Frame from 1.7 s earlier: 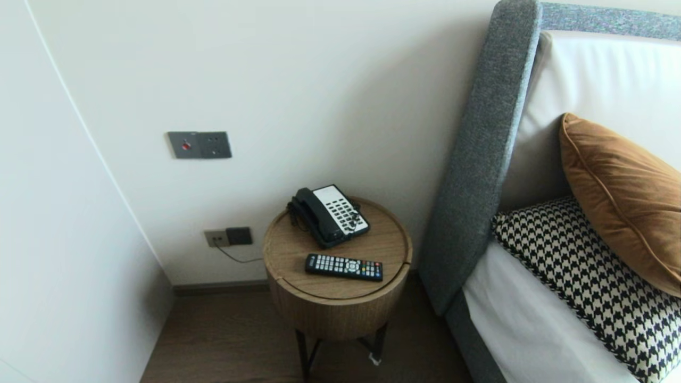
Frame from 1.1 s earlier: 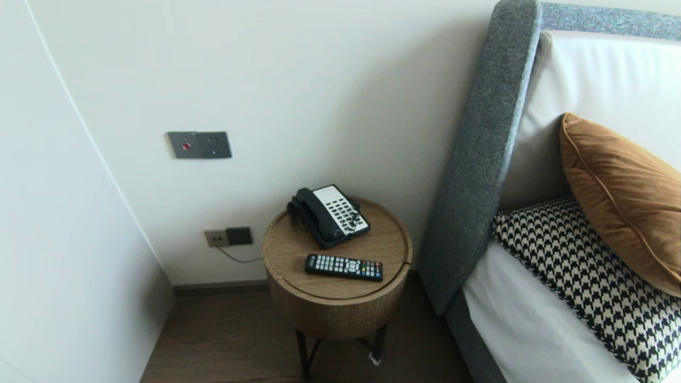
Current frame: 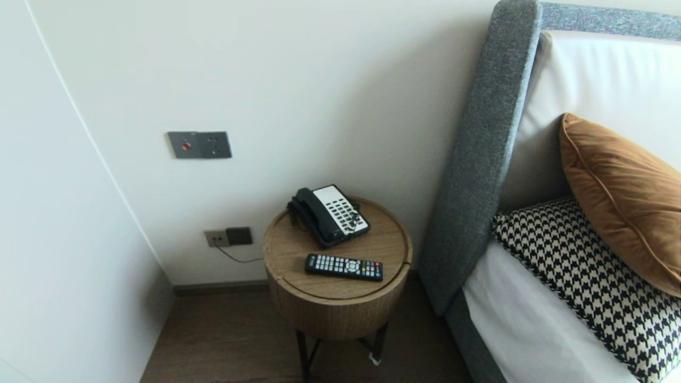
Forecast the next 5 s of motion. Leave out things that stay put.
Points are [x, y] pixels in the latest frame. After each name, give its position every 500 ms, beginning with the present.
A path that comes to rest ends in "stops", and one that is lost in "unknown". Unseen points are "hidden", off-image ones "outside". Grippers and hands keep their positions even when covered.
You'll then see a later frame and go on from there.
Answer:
robot's right gripper: outside outside [591, 220] [479, 268] [401, 275] [353, 276] [344, 282] [344, 279] [342, 284] [342, 289] [343, 291]

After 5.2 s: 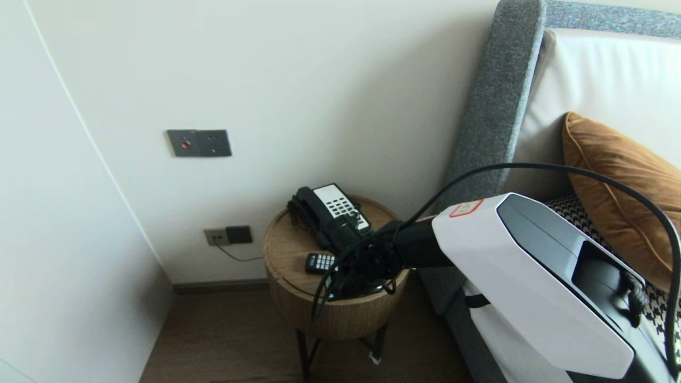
wooden drawer with curved front: [339, 293] [340, 294] [342, 300] [343, 306] [345, 313] [347, 321] [350, 333] [351, 340] stops
robot's right gripper: [344, 293] [347, 297] [351, 306] [351, 314] [349, 328] [351, 343] [348, 366] [347, 379] [349, 381] [359, 376] [374, 375]

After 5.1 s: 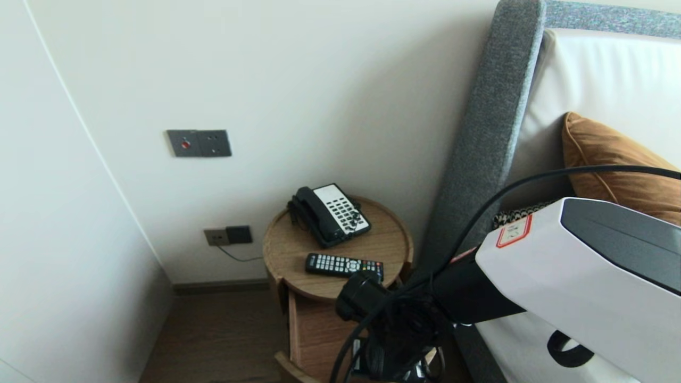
robot's right gripper: [376, 376] outside outside outside [401, 333] [426, 271] [427, 242] [420, 241] [401, 236] [374, 243] [356, 245]

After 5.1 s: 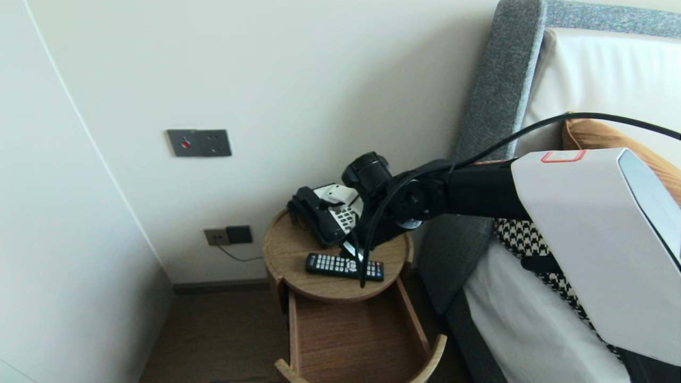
robot's right gripper: [353, 244] [345, 254] [338, 257] [342, 251] [344, 252] [346, 258] [348, 259] [347, 263] [348, 265] stops

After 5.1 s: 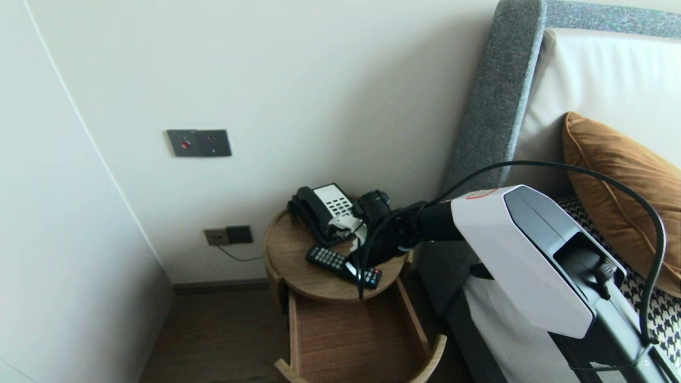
black remote control: [344, 268] [348, 273] [355, 280] [357, 285] [361, 310] [360, 330] [356, 339] [354, 347] stops
robot's right gripper: [349, 269] [353, 276] [359, 283] [361, 282] [368, 311] [363, 328] [362, 339] [360, 346] stops

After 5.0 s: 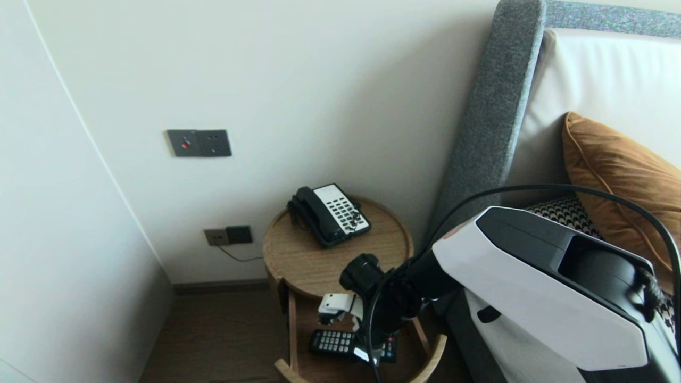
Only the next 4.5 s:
black remote control: [352, 346] [355, 346] [357, 345] [359, 345] [361, 349] [364, 354] stops
robot's right gripper: [358, 345] [361, 346] [363, 345] [364, 344] [369, 351] [369, 351] [367, 340] [381, 347] [411, 335] [464, 334]

